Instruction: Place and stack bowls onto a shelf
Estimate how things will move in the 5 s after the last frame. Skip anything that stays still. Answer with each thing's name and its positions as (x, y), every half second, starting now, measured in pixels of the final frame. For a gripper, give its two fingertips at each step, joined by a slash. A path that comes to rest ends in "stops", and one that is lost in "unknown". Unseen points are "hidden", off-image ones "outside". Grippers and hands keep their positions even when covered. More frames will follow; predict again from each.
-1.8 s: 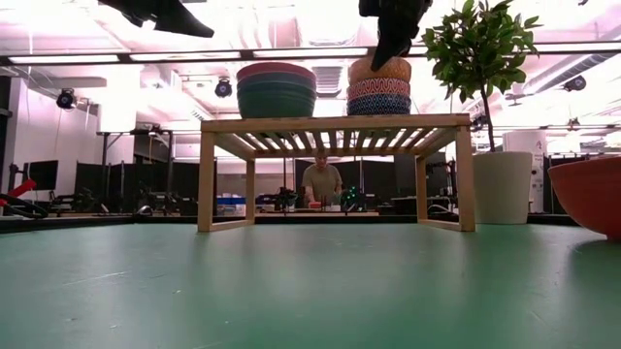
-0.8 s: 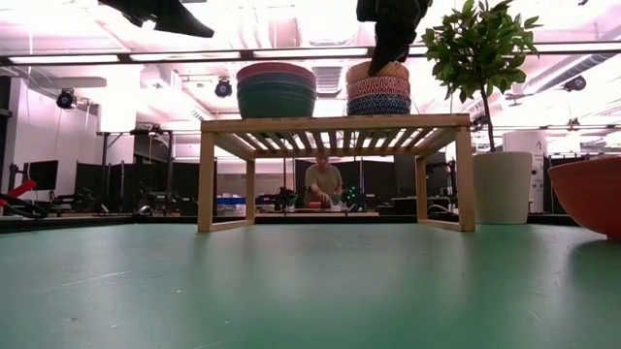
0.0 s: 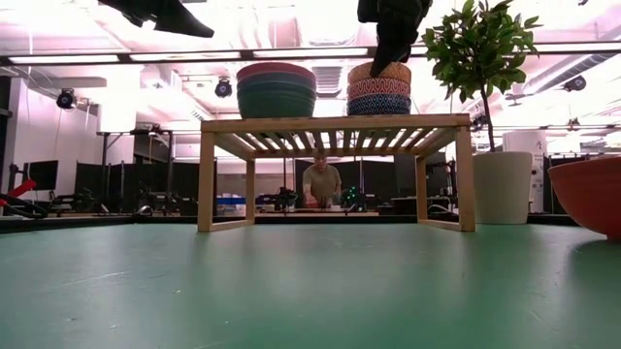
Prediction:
robot's left gripper: (208, 33)/(209, 33) (208, 33)/(209, 33) (208, 33)/(209, 33) (208, 33)/(209, 33) (208, 33)/(209, 33) (208, 33)/(209, 33) (208, 34)/(209, 34) (220, 14)/(221, 13) outside outside (248, 4)/(249, 4)
robot's right gripper: (372, 77)/(372, 77) (372, 76)/(372, 77) (371, 75)/(371, 78) (374, 62)/(375, 66) (376, 58)/(376, 58) (372, 63)/(372, 63) (383, 34)/(383, 34) (390, 33)/(390, 33) (394, 38)/(394, 38) (383, 32)/(385, 33) (375, 58)/(376, 60)

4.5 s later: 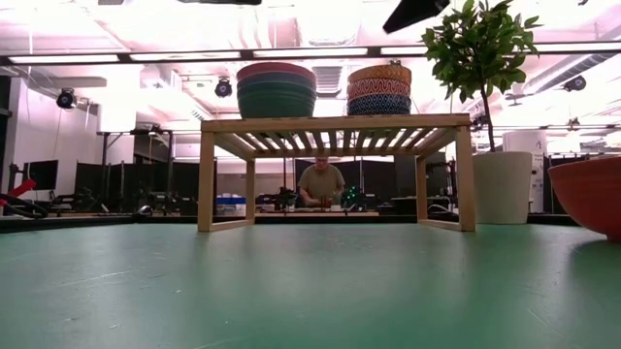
robot's left gripper: outside (248, 4)/(249, 4) (247, 6)/(248, 6) stops
robot's right gripper: (383, 32)/(385, 33) (375, 58)/(376, 60) (375, 69)/(375, 70) (378, 72)/(378, 72) (378, 73)/(378, 73) (374, 65)/(374, 65) (369, 61)/(369, 61) stops

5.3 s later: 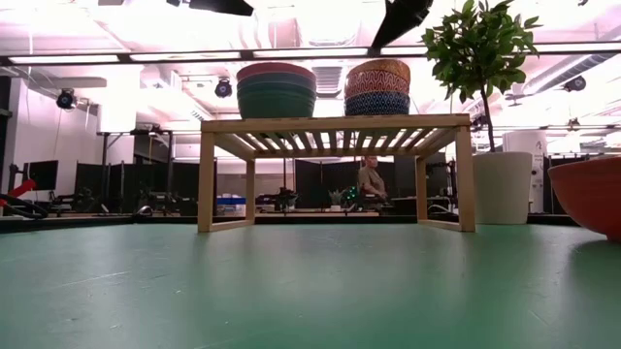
robot's left gripper: (246, 10)/(247, 10) (246, 11)/(246, 11) (246, 11)/(246, 11) (246, 11)/(246, 11) (246, 11)/(246, 11) (246, 11)/(246, 11) (246, 11)/(246, 11) (246, 11)/(246, 11) (227, 41)/(227, 41) (244, 26)/(244, 26) (256, 21)/(256, 21)
robot's right gripper: (372, 50)/(372, 50) (374, 67)/(374, 67) (374, 74)/(374, 74) (371, 73)/(371, 73) (372, 79)/(372, 79) (367, 66)/(367, 65) (376, 84)/(376, 84) (362, 38)/(362, 38) (382, 54)/(380, 56) (382, 59)/(380, 64) (379, 71)/(378, 72)

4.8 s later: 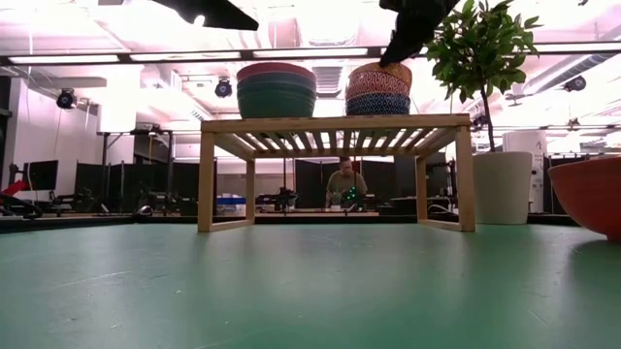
orange patterned bowl: (380, 81) (381, 81) (375, 62) (367, 51) (367, 60) (369, 59) (381, 67) (383, 77) (377, 79) (374, 70) (376, 72)
robot's left gripper: (254, 25)/(254, 25) (258, 17)/(258, 18) (260, 18)/(260, 19) (259, 21)/(259, 22) (258, 24)/(259, 25) (256, 31)/(257, 32) (256, 32)/(256, 33) (255, 36)/(255, 37) (254, 39)/(254, 40) (254, 39)/(254, 40) (252, 44)/(252, 45)
robot's right gripper: (379, 66)/(378, 69) (378, 68)/(378, 69) (371, 45)/(371, 45) (365, 31)/(365, 32) (364, 37)/(364, 37) (358, 38)/(358, 39) (377, 57)/(377, 57) (377, 59)/(377, 59) (368, 68)/(368, 68) (365, 46)/(365, 46) (369, 51)/(369, 51)

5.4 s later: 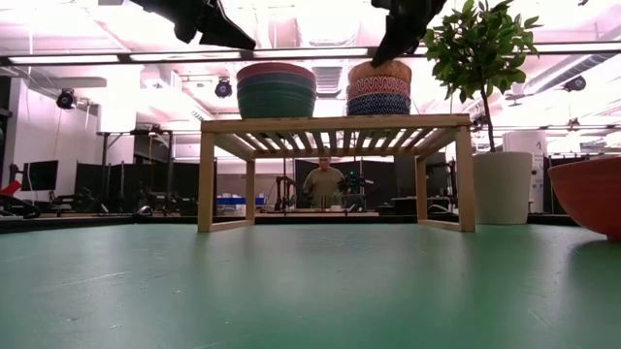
robot's left gripper: (252, 44)/(252, 45) (252, 44)/(252, 45) (252, 44)/(252, 45) (252, 44)/(252, 45) (252, 45)/(252, 46) (252, 45)/(252, 46) (259, 23)/(260, 24) (295, 2)/(295, 3) (294, 35)/(293, 35) (213, 49)/(212, 45) (18, 58)/(15, 38)
robot's right gripper: (372, 64)/(372, 64) (371, 66)/(371, 66) (372, 67)/(372, 68) (372, 67)/(372, 68) (372, 67)/(372, 68) (372, 67)/(372, 68) (376, 54)/(376, 56) (404, 28)/(403, 30) (423, 35)/(422, 37) (422, 36)/(420, 39) (449, 13)/(445, 16)

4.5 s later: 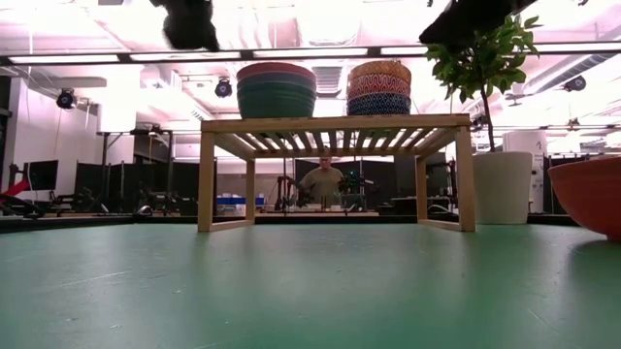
light blue patterned bowl: hidden hidden hidden hidden hidden (100, 59) (308, 3) (353, 19) (362, 45) (364, 52) (360, 43)
robot's left gripper: (213, 49)/(212, 45) (18, 58)/(15, 38) outside outside outside outside outside (338, 17)/(338, 17) (351, 46)/(351, 46) (353, 53)/(352, 53) (342, 40)/(342, 40)
robot's right gripper: (422, 36)/(420, 39) (449, 13)/(445, 16) outside/(460, 0) (476, 4)/(471, 8) (476, 6)/(471, 9) (476, 6)/(471, 9) (487, 8)/(482, 11) (489, 23)/(484, 26) (481, 31)/(476, 34) (481, 34)/(476, 37) outside

